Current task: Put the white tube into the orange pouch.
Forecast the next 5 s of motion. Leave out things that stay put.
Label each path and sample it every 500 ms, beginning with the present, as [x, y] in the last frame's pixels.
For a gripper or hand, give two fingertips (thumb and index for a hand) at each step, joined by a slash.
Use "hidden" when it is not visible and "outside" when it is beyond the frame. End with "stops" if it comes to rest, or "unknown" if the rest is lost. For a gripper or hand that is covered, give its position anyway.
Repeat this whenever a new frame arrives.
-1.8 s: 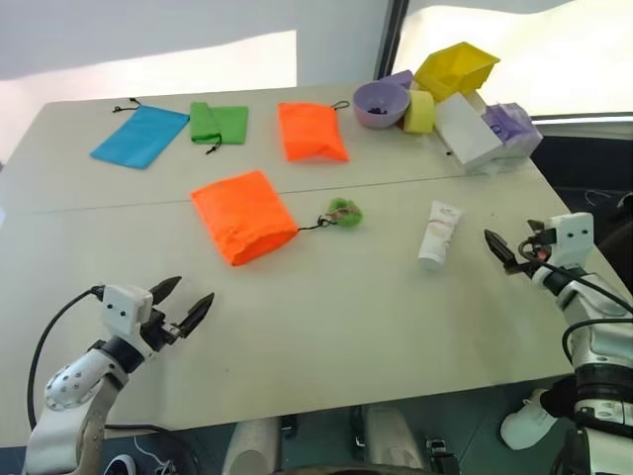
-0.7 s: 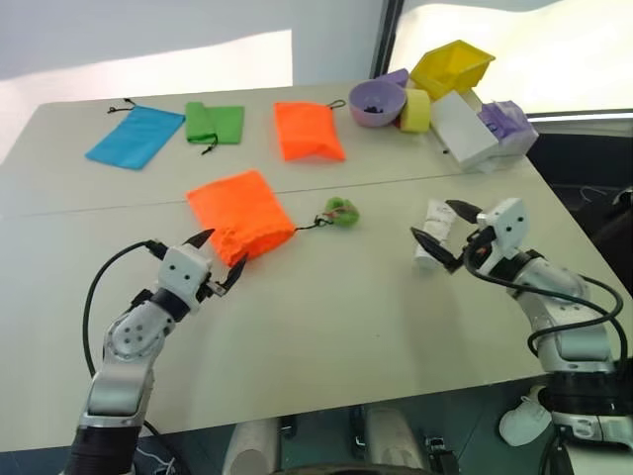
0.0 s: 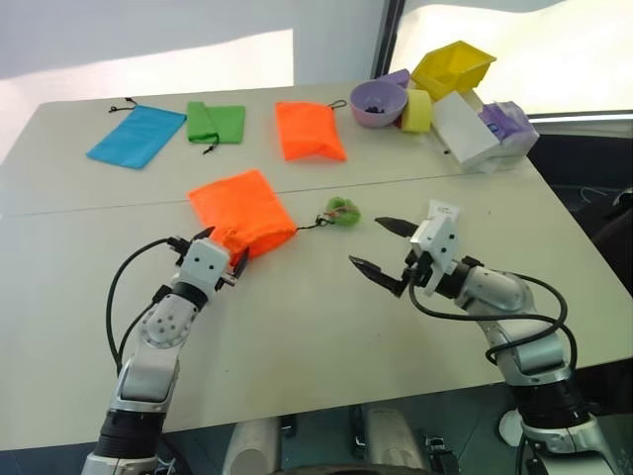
white tube: [435, 234] [435, 234] [433, 232] [432, 231] [417, 223] [351, 259] [313, 264] [297, 267] [293, 254] [285, 245] [278, 249]
orange drawstring pouch: [242, 217] [241, 217] [238, 217] [236, 218] [233, 218] [230, 218] [228, 218] [226, 219] [224, 221] [221, 224] [216, 230]
green plush charm: [343, 212] [343, 212] [341, 211] [339, 211] [336, 210] [334, 210] [331, 209] [330, 209] [328, 208] [323, 208] [315, 208]
left gripper: [216, 226]/[249, 246] [228, 240]/[243, 249] [233, 247]/[240, 251] [232, 248]/[239, 252] [232, 249]/[239, 252] [232, 249]/[239, 252] [233, 249]/[240, 252] [232, 250]/[240, 253] [233, 253]/[241, 256] [233, 257]/[242, 259] [226, 262]/[236, 264]
right gripper: [348, 256]/[374, 219] [354, 253]/[381, 219] [389, 249]/[417, 220] [410, 247]/[440, 226] [402, 245]/[428, 229] [357, 291]/[377, 266] [325, 296]/[343, 269] [312, 296]/[329, 268] [306, 283]/[322, 257] [299, 275]/[316, 250] [297, 277]/[313, 253]
human hand: outside outside [626, 191]/[627, 200] [625, 191]/[626, 200] [622, 186]/[623, 196] [616, 183]/[618, 193] [611, 180]/[614, 192] [608, 179]/[611, 190] [606, 178]/[609, 190] [599, 175]/[602, 187] [587, 169]/[589, 181]

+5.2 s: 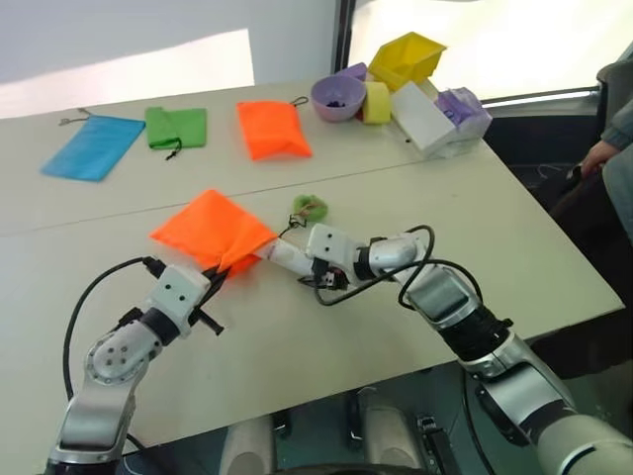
white tube: [277, 251] [269, 255] [282, 257] [300, 238] [314, 239] [308, 267] [298, 292] [299, 276] [294, 269] [277, 259] [252, 253]
orange drawstring pouch: [214, 233] [205, 239] [200, 243] [199, 239] [211, 241] [226, 241] [233, 243] [235, 245] [234, 247] [231, 245] [223, 248]
green plush charm: [311, 209] [299, 211] [293, 215] [266, 236] [293, 252] [310, 256] [319, 254] [322, 254] [321, 253] [317, 249] [315, 247]
left gripper: [221, 264]/[230, 267] [226, 266]/[238, 267] [201, 265]/[212, 268] [200, 267]/[213, 267] [207, 266]/[220, 265] [217, 266]/[229, 266] [231, 269]/[243, 269] [248, 279]/[260, 280] stops
right gripper: [297, 280]/[313, 255] [291, 285]/[306, 259] [301, 287]/[314, 258] [315, 276]/[332, 246] [327, 277]/[345, 249] [327, 304]/[342, 272] [320, 325]/[332, 290] [315, 306]/[330, 277] [307, 297]/[323, 270] [289, 285]/[304, 260] [265, 279]/[280, 255]
human hand: [580, 166]/[583, 178] [564, 163]/[568, 174] [559, 161]/[563, 172] [560, 160]/[564, 172] [572, 163]/[576, 175] [596, 172]/[599, 184] [607, 177]/[610, 189] [609, 178]/[612, 190] [607, 177]/[610, 189] [602, 176]/[605, 188] [592, 173]/[595, 185]

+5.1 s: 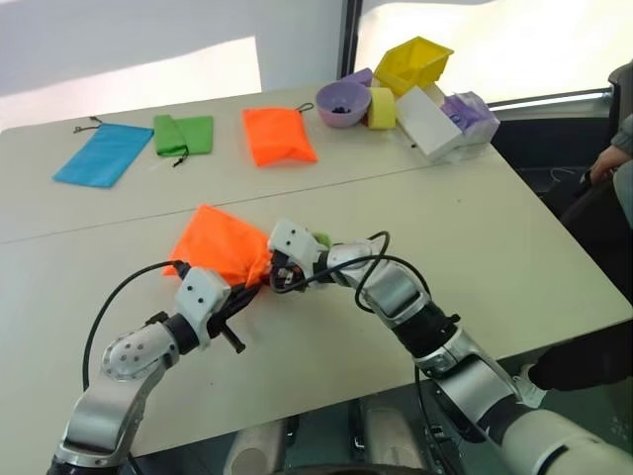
white tube: [247, 252] [239, 254] [231, 257] [234, 257] [234, 260] stops
orange drawstring pouch: [221, 249] [217, 253] [215, 257] [215, 260] [215, 262] stops
green plush charm: [315, 246] [312, 247] [310, 247] [305, 249] [305, 247] [301, 248] [315, 254] [320, 241] [318, 228] [322, 226] [328, 223]
left gripper: [250, 282]/[262, 283] [251, 287]/[263, 288] [252, 294]/[263, 295] [240, 294]/[252, 294] [231, 298]/[243, 298] [229, 295]/[243, 301] [222, 274]/[252, 304] [236, 228]/[267, 263] [296, 228]/[318, 260] [301, 242]/[305, 246] [293, 258]/[296, 262]
right gripper: [260, 278]/[275, 254] [255, 280]/[269, 252] [251, 283]/[265, 251] [285, 282]/[299, 244] [294, 266]/[308, 235] [300, 256]/[306, 244] [317, 253]/[320, 241] [322, 241]/[325, 230] [321, 228]/[325, 215] [325, 227]/[329, 214] [329, 221]/[333, 210]
human hand: [590, 172]/[592, 184] [586, 172]/[589, 183] [585, 171]/[587, 183] [581, 168]/[584, 180] [581, 168]/[584, 180] [582, 168]/[585, 180] [579, 169]/[583, 180] [569, 171]/[575, 180] [543, 167]/[549, 179] [519, 162]/[525, 175] [508, 163]/[517, 175]

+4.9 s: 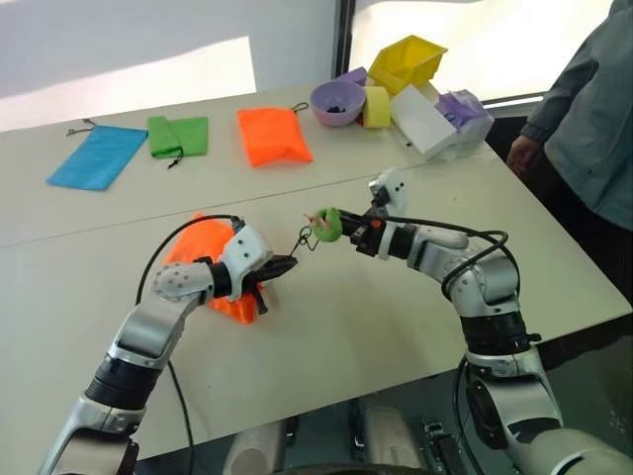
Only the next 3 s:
white tube: [234, 263] [230, 264] [232, 263] [225, 265] stops
green plush charm: [326, 225] [334, 216] [325, 217] [340, 201] [354, 185] [352, 209] [341, 244]
left gripper: [295, 257]/[298, 261] [286, 260]/[289, 265] [284, 252]/[302, 273] [274, 267]/[285, 282] [263, 281]/[268, 290] [261, 274]/[272, 295] [263, 260]/[283, 299]
right gripper: [327, 222]/[331, 211] [334, 217]/[338, 206] [328, 218]/[332, 206] [341, 203]/[346, 192] [354, 189]/[359, 179] [352, 216]/[361, 200] [342, 253]/[356, 230]

